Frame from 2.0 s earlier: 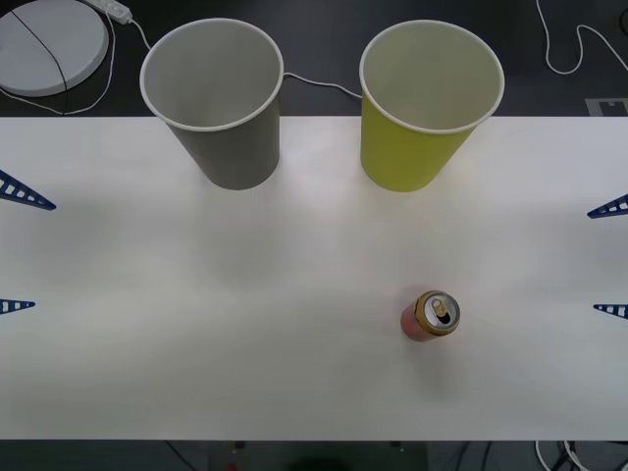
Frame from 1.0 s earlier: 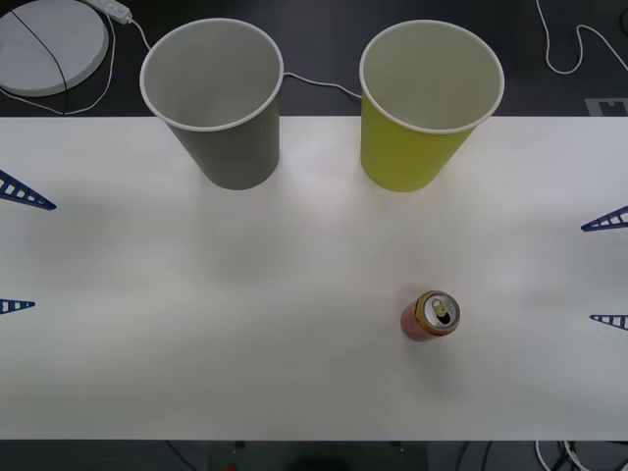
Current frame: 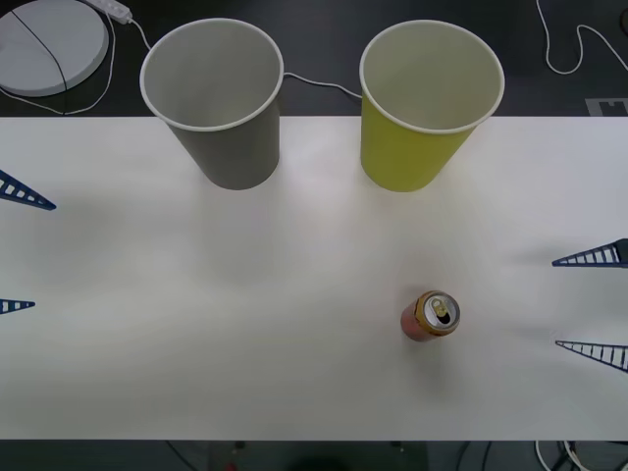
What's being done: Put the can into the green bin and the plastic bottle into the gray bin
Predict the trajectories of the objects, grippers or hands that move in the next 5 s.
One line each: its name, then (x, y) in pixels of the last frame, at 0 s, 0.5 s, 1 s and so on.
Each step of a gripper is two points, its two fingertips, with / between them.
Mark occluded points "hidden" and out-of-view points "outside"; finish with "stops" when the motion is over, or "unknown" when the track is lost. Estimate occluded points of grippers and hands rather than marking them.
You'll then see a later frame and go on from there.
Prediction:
red and gold soda can: (431, 316) (431, 316) (431, 316) (431, 316) (431, 316) (431, 316) (432, 316) (443, 312) (453, 309) (475, 297) (507, 277)
robot's right gripper: (560, 342)/(555, 268) (525, 349)/(528, 280) (492, 356)/(500, 290) (459, 357)/(468, 293) (431, 356)/(441, 293) (407, 353)/(418, 291) (403, 348)/(412, 299) (406, 330)/(409, 315) (425, 323)/(426, 308) (450, 313)/(452, 297) (483, 290)/(485, 276)

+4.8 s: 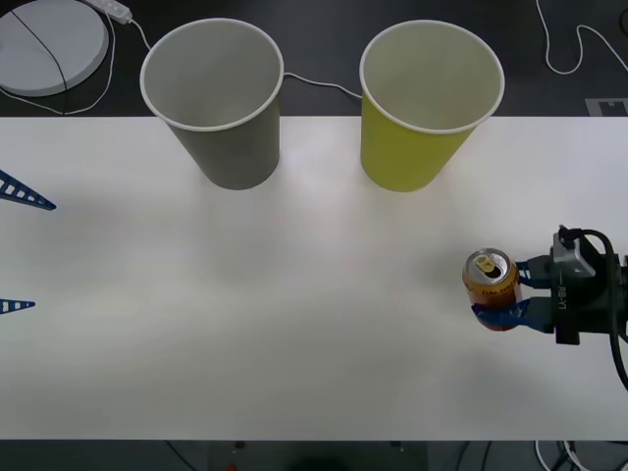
red and gold soda can: (492, 289) (531, 259) (566, 205) (597, 148) (573, 82) (524, 41) (472, 30) (450, 41) (409, 117) (405, 130) (406, 133)
robot's right gripper: (471, 300)/(473, 285) (506, 271)/(509, 258) (541, 228)/(547, 218) (570, 166)/(578, 156) (545, 104)/(554, 92) (495, 58)/(505, 47) (449, 48)/(459, 36) (431, 59)/(455, 24) (453, 70)/(486, 14) (512, 126)/(531, 54) (571, 192)/(567, 108)

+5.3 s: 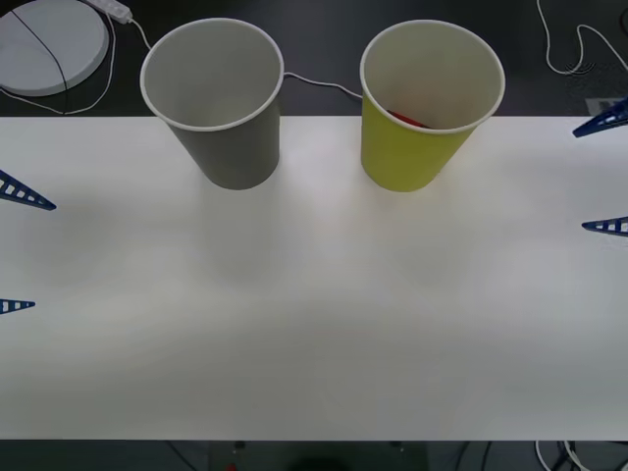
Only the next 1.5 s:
robot's right gripper: (589, 224)/(579, 138) (614, 270)/(600, 184) (619, 306)/(605, 221) (621, 326)/(605, 240)

